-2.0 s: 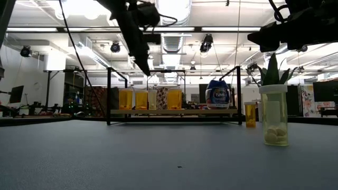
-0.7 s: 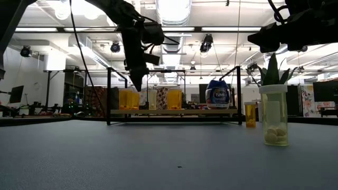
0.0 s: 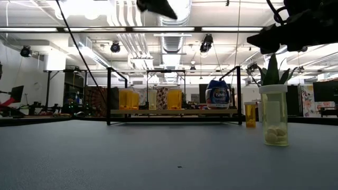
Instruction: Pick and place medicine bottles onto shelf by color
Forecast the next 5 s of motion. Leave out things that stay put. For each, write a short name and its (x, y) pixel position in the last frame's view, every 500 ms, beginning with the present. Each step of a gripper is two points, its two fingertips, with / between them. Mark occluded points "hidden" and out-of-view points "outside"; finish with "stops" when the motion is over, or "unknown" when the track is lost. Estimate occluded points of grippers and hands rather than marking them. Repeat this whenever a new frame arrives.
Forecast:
robot's left gripper: (176, 19)/(176, 19) outside outside outside outside outside outside outside stops
robot's right gripper: (259, 36)/(247, 41) (253, 16)/(244, 27) (250, 11)/(241, 23) (245, 16)/(237, 29) (215, 15)/(209, 26) (181, 16)/(181, 25) (142, 39)/(143, 39) (140, 78)/(140, 78) (144, 90)/(144, 90) (140, 94)/(140, 94) (140, 92)/(140, 92)

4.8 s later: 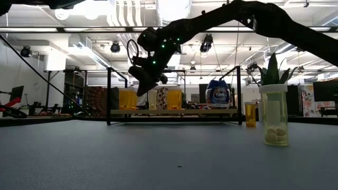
small orange pill bottle: (250, 115) (250, 115) (250, 115) (250, 115) (250, 115) (250, 115) (250, 115) (250, 115) (250, 115) (250, 115) (225, 79)
robot's right gripper: (139, 94)/(139, 94) (140, 72)/(140, 72) (164, 21)/(164, 21) (218, 8)/(218, 8) (242, 62)/(241, 62) (243, 84)/(242, 82) (247, 93)/(250, 91) (248, 104)/(251, 101) (248, 107)/(251, 104) (249, 106)/(250, 105) (235, 89)/(236, 89)

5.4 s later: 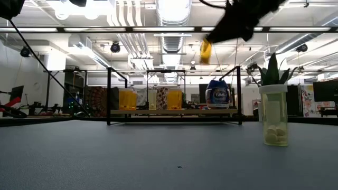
small orange pill bottle: (206, 51) (180, 57) (155, 64) (146, 74) (149, 86) (152, 99) stops
robot's right gripper: (208, 42)/(209, 44) (153, 19)/(157, 21) (143, 46)/(148, 47) (149, 72)/(153, 72) (150, 87)/(154, 87) (150, 90)/(154, 90) (150, 91)/(154, 91) (150, 92)/(156, 91) (156, 63)/(161, 63) (186, 24)/(188, 27) (249, 13)/(240, 24)

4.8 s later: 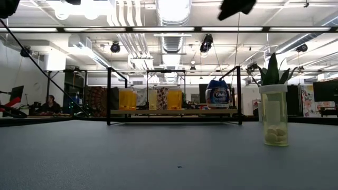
pale green pill bottle: (275, 115) (275, 115) (275, 115) (275, 115) (275, 115) (275, 115) (273, 109) (227, 56) (160, 26) (141, 40) (143, 63)
robot's right gripper: (221, 13)/(219, 20) (292, 27)/(265, 40) (306, 48)/(270, 62) (295, 53)/(263, 65) (283, 91)/(254, 96) (273, 89)/(255, 94) (270, 84)/(256, 88) (222, 37)/(217, 44) (155, 13)/(158, 17) (136, 29)/(141, 31) (134, 51)/(139, 52)

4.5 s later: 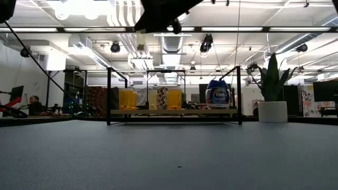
pale green pill bottle: (141, 40) (143, 63) (145, 86) (148, 92) (151, 97) (153, 100) hidden hidden hidden hidden hidden
robot's right gripper: (136, 29)/(141, 31) (134, 51)/(139, 52) (141, 78)/(144, 78) (145, 90)/(148, 90) (146, 94)/(150, 94) (146, 96)/(151, 96) (147, 88)/(152, 88) (155, 85)/(155, 85) (152, 88)/(152, 88) (152, 92)/(153, 92) (153, 92)/(153, 92)

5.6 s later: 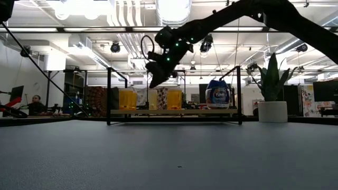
robot's left gripper: outside outside outside outside (23, 46)/(23, 46) outside outside outside outside outside outside
robot's right gripper: (150, 86)/(151, 86) (146, 50)/(146, 50) (182, 28)/(182, 28) (227, 19)/(227, 19) (234, 25)/(234, 25) (237, 31)/(237, 31) (239, 35)/(239, 35) (240, 36)/(240, 36) (240, 37)/(240, 37) (240, 37)/(240, 37) (244, 43)/(244, 43)

